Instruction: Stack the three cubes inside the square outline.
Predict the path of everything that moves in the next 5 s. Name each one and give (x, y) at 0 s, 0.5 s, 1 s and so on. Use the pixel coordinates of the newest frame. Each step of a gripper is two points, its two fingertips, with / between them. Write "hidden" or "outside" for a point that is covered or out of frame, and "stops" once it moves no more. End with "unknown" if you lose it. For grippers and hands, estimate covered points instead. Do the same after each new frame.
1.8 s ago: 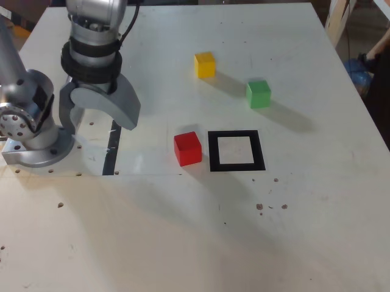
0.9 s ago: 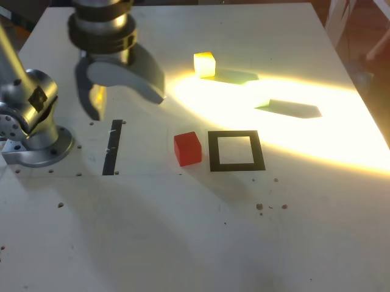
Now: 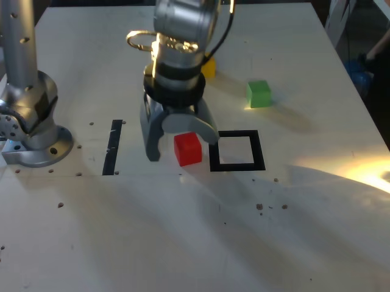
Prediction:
red cube: (188, 149) (185, 149) (184, 148) (198, 148) (215, 149) (229, 149) (234, 146) stops
green cube: (258, 94) (258, 94) (258, 94) hidden hidden hidden hidden (264, 88) stops
gripper: (205, 148)/(156, 149) (193, 157)/(163, 158) (187, 156)/(172, 156) (214, 141)/(203, 142) (231, 156)/(219, 155) (232, 156)/(219, 154) (260, 153)/(226, 149) (273, 152)/(221, 144) (280, 88)/(232, 83) (295, 93)/(252, 89) (260, 75)/(220, 69)

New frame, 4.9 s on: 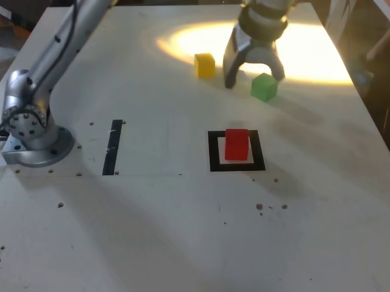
yellow cube: (205, 65) (205, 65) (205, 65) (205, 65) (208, 64) (214, 54) (220, 79) (227, 104) (233, 129) (235, 128) (237, 127)
gripper: (270, 85)/(231, 79) (226, 57)/(189, 52) (210, 70)/(187, 67) (210, 75)/(196, 74) (207, 72)/(200, 72) (213, 63)/(205, 62) (232, 125)/(223, 124) (232, 136)/(223, 134) (237, 138)/(223, 136) (259, 136)/(225, 131) (271, 135)/(221, 127)

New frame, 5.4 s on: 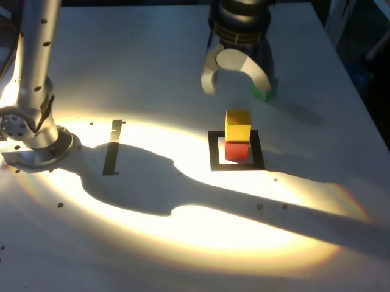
green cube: (264, 88) (264, 88) (264, 88) (264, 88) (266, 87) (269, 86) (241, 88) (226, 91) (231, 95) (237, 102) (237, 104)
gripper: (267, 92)/(215, 82) (286, 64)/(240, 72) (276, 75)/(245, 84) (273, 84)/(249, 92) (261, 89)/(251, 93) (263, 88)/(258, 89) (243, 76)/(237, 75) (223, 91)/(216, 90) (228, 98)/(221, 98) (241, 106)/(227, 106) (251, 107)/(223, 106)

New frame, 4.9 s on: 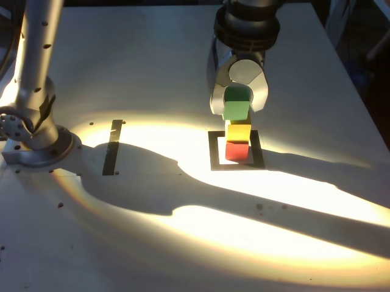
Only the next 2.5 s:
gripper: (251, 108)/(224, 106) (253, 110)/(224, 108) (274, 109)/(224, 106) (283, 96)/(225, 95) (224, 79)/(163, 70) (166, 111)/(110, 99)

